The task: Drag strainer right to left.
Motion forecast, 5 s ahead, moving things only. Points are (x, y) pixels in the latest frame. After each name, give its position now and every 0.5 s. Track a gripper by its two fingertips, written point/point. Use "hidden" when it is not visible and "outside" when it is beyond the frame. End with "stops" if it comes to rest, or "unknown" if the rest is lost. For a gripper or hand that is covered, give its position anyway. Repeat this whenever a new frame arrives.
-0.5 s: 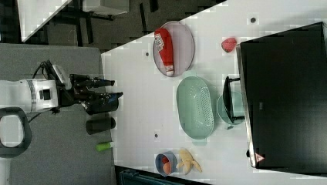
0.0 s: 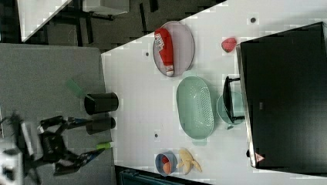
green oval strainer: (195, 108) (195, 108) (195, 108) (195, 108) (195, 108) (184, 108) (174, 109) (163, 111) (153, 112) (146, 113) (139, 113)
black robot gripper: (93, 121)/(106, 149) (125, 114)/(134, 140) (156, 108)/(163, 131) (188, 101)/(191, 122) (195, 103)/(197, 124) (182, 103)/(184, 123) (169, 103)/(171, 122) (161, 105)/(163, 123) (153, 106)/(155, 124) (144, 106)/(146, 123) (135, 106)/(137, 122)

